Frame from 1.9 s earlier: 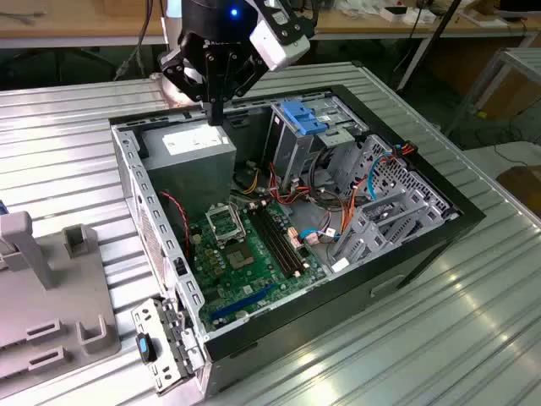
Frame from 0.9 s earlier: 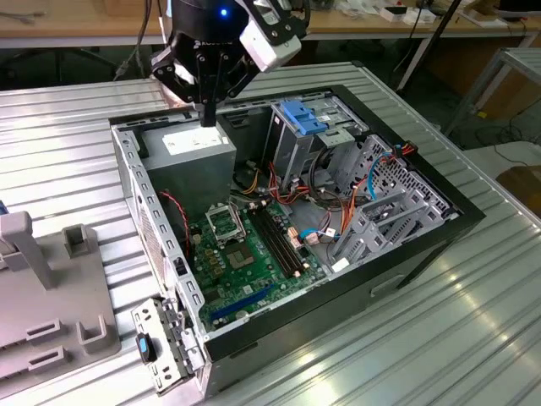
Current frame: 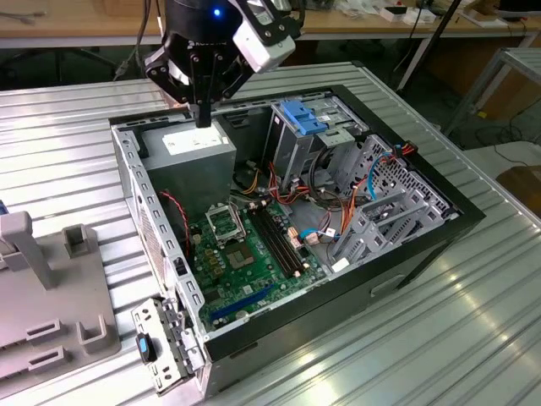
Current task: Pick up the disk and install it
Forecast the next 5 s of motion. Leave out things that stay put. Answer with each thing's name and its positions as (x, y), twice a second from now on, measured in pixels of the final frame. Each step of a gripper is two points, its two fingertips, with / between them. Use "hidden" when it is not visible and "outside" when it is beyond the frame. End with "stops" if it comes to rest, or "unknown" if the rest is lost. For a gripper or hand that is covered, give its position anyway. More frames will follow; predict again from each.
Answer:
gripper: (194, 124)/(194, 124) (191, 124)/(190, 124) (188, 125)/(187, 125) (183, 125)/(183, 125) (180, 126)/(179, 126) (176, 127)/(175, 127) (173, 127)/(172, 127) (170, 128)/(169, 128) (165, 129)/(164, 129) (161, 129)/(161, 129) (157, 130)/(156, 130)

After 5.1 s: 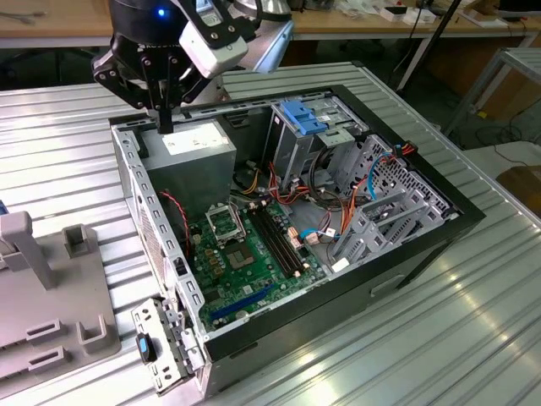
gripper: (156, 130)/(156, 130) (153, 131)/(152, 131) (148, 131)/(148, 131) (144, 132)/(143, 132) (139, 133)/(138, 133) (135, 134)/(134, 134) (131, 134)/(130, 134) (127, 135)/(126, 135) (123, 136)/(122, 136) (118, 137)/(117, 137) (112, 138)/(112, 138)

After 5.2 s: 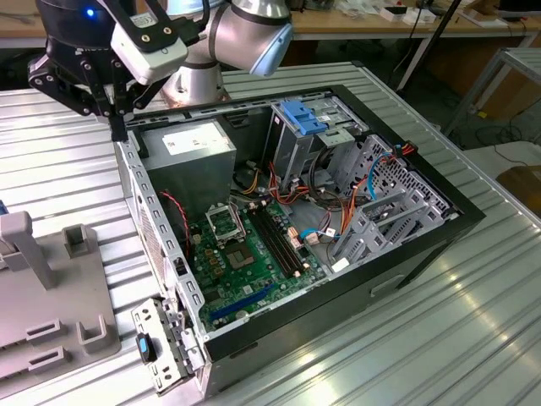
gripper: (110, 138)/(110, 138) (106, 139)/(105, 139) (102, 139)/(101, 139) (97, 140)/(96, 140) (88, 142)/(87, 142) (82, 143)/(81, 143) (76, 144)/(75, 144) (70, 145)/(69, 145) (61, 146)/(61, 146) (53, 148)/(53, 148) (43, 150)/(42, 150)

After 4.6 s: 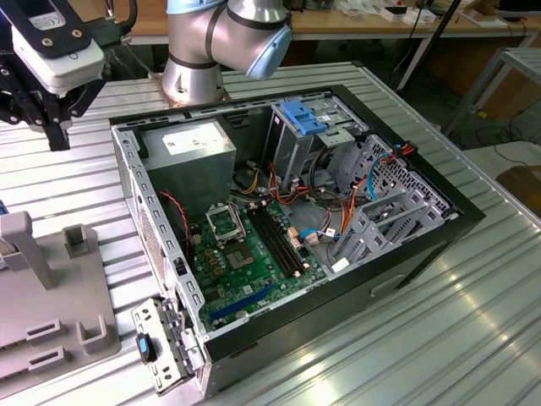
gripper: (51, 148)/(50, 148) (42, 150)/(41, 150) (29, 151)/(29, 151) (16, 146)/(16, 146) outside outside outside outside outside stops

